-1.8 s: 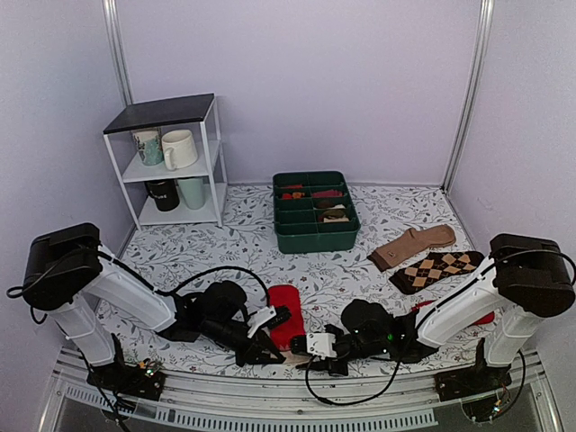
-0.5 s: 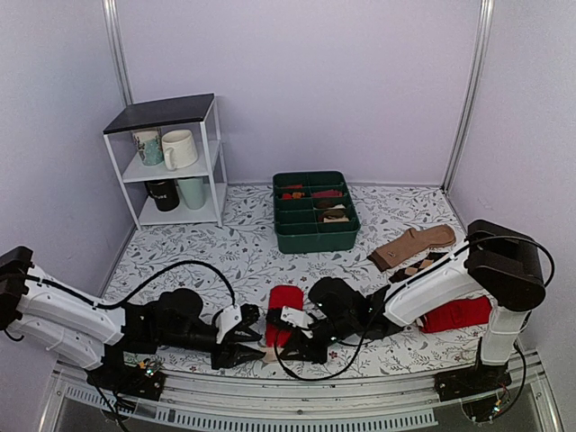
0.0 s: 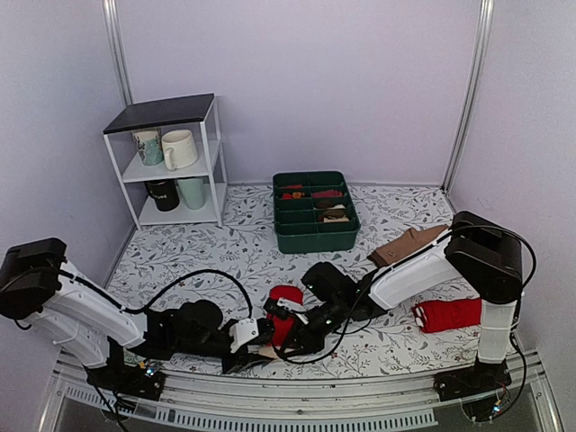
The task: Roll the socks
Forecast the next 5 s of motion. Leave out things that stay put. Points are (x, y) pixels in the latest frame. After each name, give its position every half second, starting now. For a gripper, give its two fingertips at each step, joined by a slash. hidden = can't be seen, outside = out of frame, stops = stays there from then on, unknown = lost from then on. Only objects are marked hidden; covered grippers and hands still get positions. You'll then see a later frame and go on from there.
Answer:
robot's left gripper: (268, 343)/(271, 360) (272, 351)/(274, 362) (276, 357)/(276, 360) (280, 356)/(281, 358) (281, 358)/(282, 360) (281, 358)/(282, 360) (281, 358)/(282, 360) (281, 358)/(281, 360) (281, 358)/(281, 360) (269, 329)/(276, 347) (258, 335)/(263, 358)
robot's right gripper: (283, 357)/(284, 355) (284, 359)/(285, 357) (286, 359)/(288, 354) (314, 352)/(318, 337) (302, 373)/(302, 351) (297, 369)/(298, 349) (296, 373)/(296, 351) (289, 368)/(289, 353) (290, 368)/(292, 356) (283, 361)/(284, 357) (284, 354)/(285, 352)

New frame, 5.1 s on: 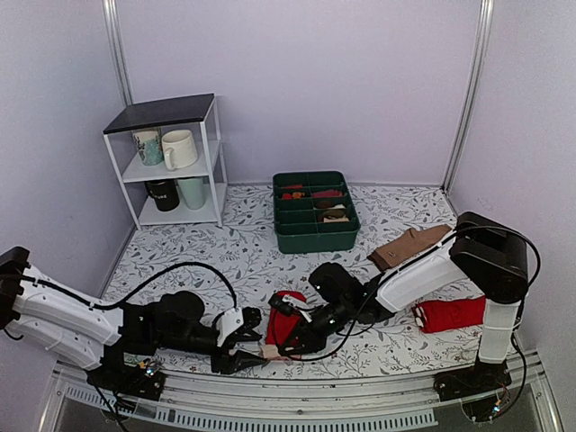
robot's left gripper: (260, 338)/(265, 361) (268, 342)/(273, 365) (275, 350)/(278, 362) (279, 356)/(279, 358) (282, 355)/(283, 356) (283, 355)/(283, 356) (283, 356)/(283, 357) (276, 338)/(279, 346) (268, 342)/(270, 354) (277, 346)/(278, 359) (272, 340)/(275, 358)
robot's right gripper: (285, 353)/(286, 351) (288, 353)/(289, 352) (290, 354)/(291, 352) (292, 355)/(294, 353) (312, 347)/(317, 336) (302, 367)/(304, 348) (295, 362)/(297, 345) (292, 353)/(293, 349) stops

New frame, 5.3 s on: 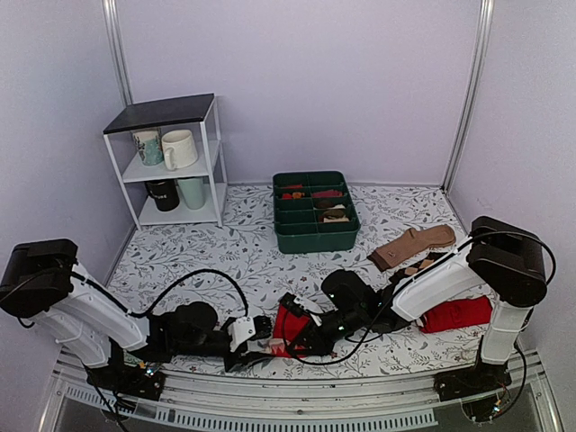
red sock with beige cuff: (294, 326) (294, 326) (297, 327) (302, 328) (306, 328) (307, 327) (297, 317) (299, 313) stops
robot's left gripper: (269, 336)/(274, 356) (276, 340)/(280, 358) (282, 350)/(282, 352) (292, 348)/(292, 349) (293, 350)/(293, 351) (293, 349)/(293, 350) (280, 336)/(281, 337) (284, 334)/(285, 334) stops
robot's right gripper: (291, 352)/(292, 350) (291, 352)/(292, 350) (292, 352)/(293, 350) (317, 347)/(326, 334) (309, 313)/(323, 305) (307, 314)/(313, 312) (302, 291)/(306, 290) (308, 303)/(315, 293) (303, 336)/(308, 317) (304, 340)/(308, 319) (302, 342)/(305, 321)

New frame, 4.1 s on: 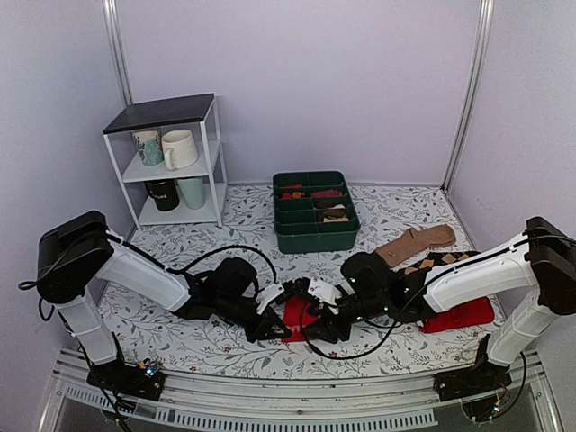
robot's right gripper: (301, 333)/(306, 313) (305, 344)/(308, 323) (302, 343)/(304, 322) (304, 344)/(307, 328) (305, 332)/(310, 316) (301, 338)/(307, 321) (298, 333)/(303, 317) (300, 342)/(305, 328) (298, 337)/(302, 324) (299, 335)/(301, 329) (309, 323)/(320, 308)

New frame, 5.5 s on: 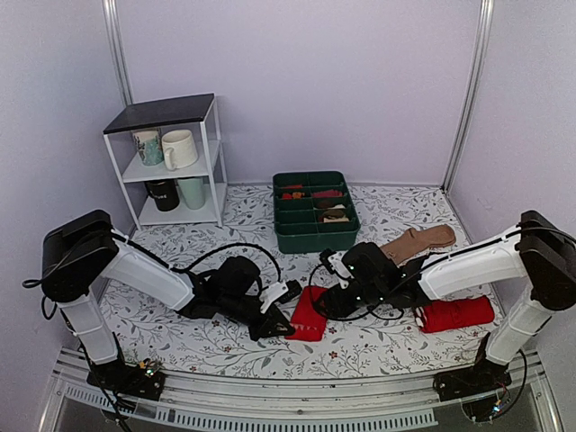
robot's left gripper: (290, 329)/(291, 331) (289, 328)/(290, 330) (289, 328)/(290, 330) (300, 329)/(300, 331) (294, 333)/(295, 335) (294, 334)/(295, 335) (294, 334)/(295, 335) (294, 334)/(295, 335) (289, 328)/(292, 332) (283, 318)/(286, 336) (289, 317)/(293, 338)
robot's right gripper: (316, 303)/(336, 292) (319, 299)/(328, 295) (313, 285)/(314, 285) (306, 286)/(309, 284) (306, 287)/(319, 278) (316, 324)/(321, 303) (308, 340)/(311, 317) (306, 334)/(309, 322) (306, 330)/(307, 326) stops

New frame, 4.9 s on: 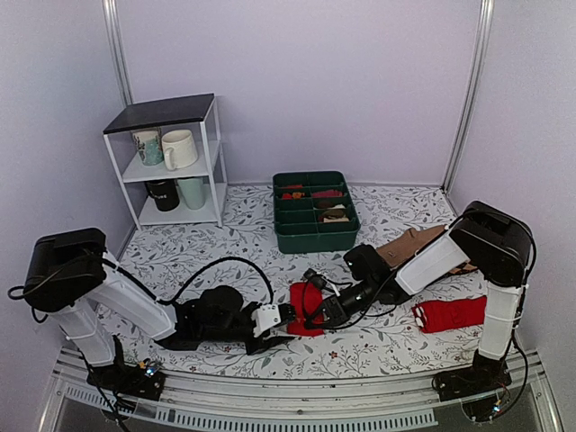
robot's left gripper: (288, 318)/(293, 338) (290, 318)/(294, 339) (297, 325)/(299, 332) (298, 329)/(299, 331) (296, 337)/(296, 339) (296, 337)/(297, 339) (296, 336)/(297, 339) (280, 323)/(284, 338) (287, 319)/(289, 339) (289, 324)/(290, 338) (294, 331)/(294, 332)
robot's right gripper: (308, 327)/(309, 326) (308, 328)/(309, 327) (308, 328)/(309, 327) (316, 325)/(321, 320) (314, 332)/(317, 313) (311, 348)/(313, 328) (308, 342)/(310, 333) (304, 339)/(306, 333) stops

